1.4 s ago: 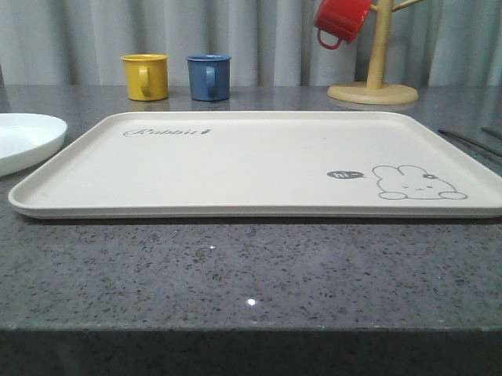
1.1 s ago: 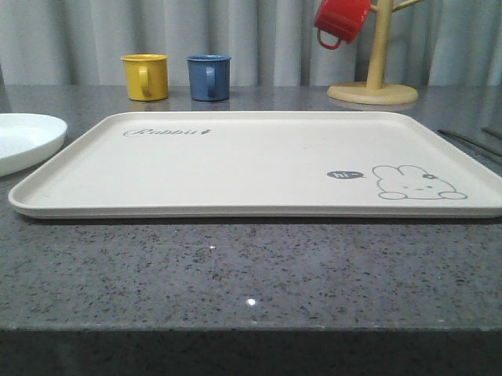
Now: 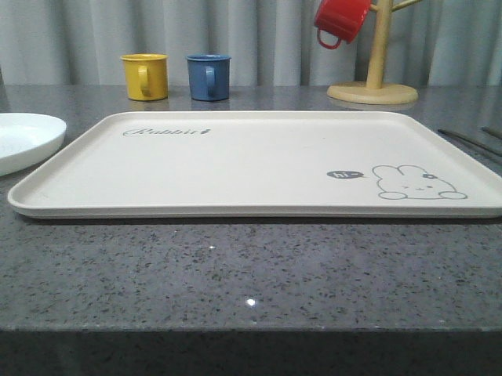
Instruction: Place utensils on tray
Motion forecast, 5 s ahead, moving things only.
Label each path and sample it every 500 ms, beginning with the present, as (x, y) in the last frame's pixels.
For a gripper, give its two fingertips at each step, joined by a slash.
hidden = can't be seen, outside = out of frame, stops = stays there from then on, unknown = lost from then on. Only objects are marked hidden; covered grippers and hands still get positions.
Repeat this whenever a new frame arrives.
white round plate: (20, 143) (20, 143) (20, 143) (20, 143) (20, 143) (20, 143) (12, 141) (30, 76) (126, 83) (175, 129) (173, 155)
left gripper: outside outside outside outside outside (0, 141)/(14, 157) (0, 147)/(5, 162) (38, 77)/(46, 88) (154, 76)/(169, 85) (211, 115)/(236, 128) (209, 130)/(249, 146)

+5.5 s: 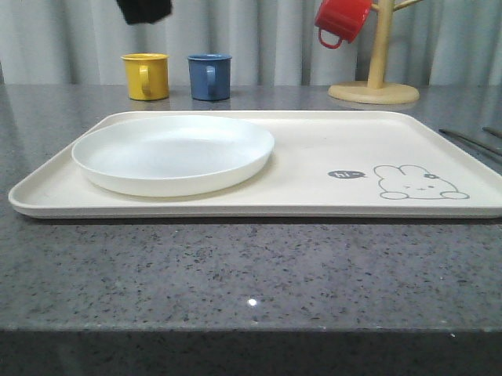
metal fork: (476, 144) (476, 144) (476, 144) (476, 144) (476, 144) (476, 144) (476, 144) (476, 144) (476, 144) hidden (369, 95)
right gripper: outside outside outside outside outside outside outside (479, 152)/(500, 154) (488, 158)/(500, 159) (488, 115)/(499, 118) (350, 94)/(362, 96)

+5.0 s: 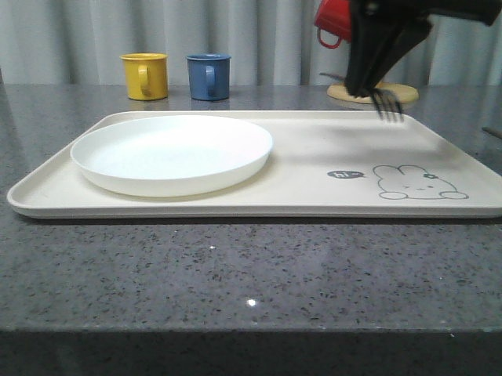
metal fork: (370, 93) (315, 161) stops
pair of metal chopsticks: (494, 133) (494, 133) (494, 133) (494, 133) (494, 133) (494, 133) (494, 133) (496, 131) (488, 64) (377, 139) (376, 155)
right gripper: (351, 93)/(363, 95) (305, 157)/(315, 157) (289, 156)/(320, 156) (369, 94)/(405, 95) outside outside outside outside outside (369, 143)/(387, 146) (363, 149)/(391, 151)

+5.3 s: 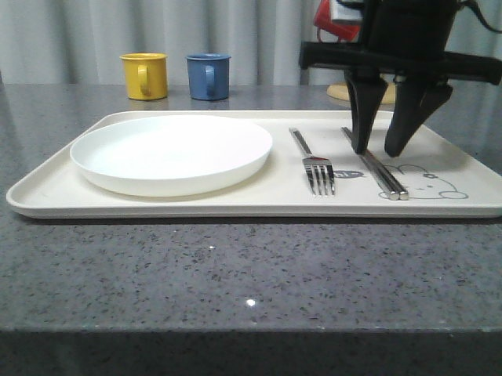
metal spoon: hidden hidden hidden hidden hidden hidden (470, 78) (457, 155) (451, 167) stops
right gripper: (359, 152)/(393, 154) outside outside outside outside outside (442, 68)/(455, 70) (425, 140)/(439, 142) (412, 151)/(436, 152) (421, 33)/(449, 36) outside

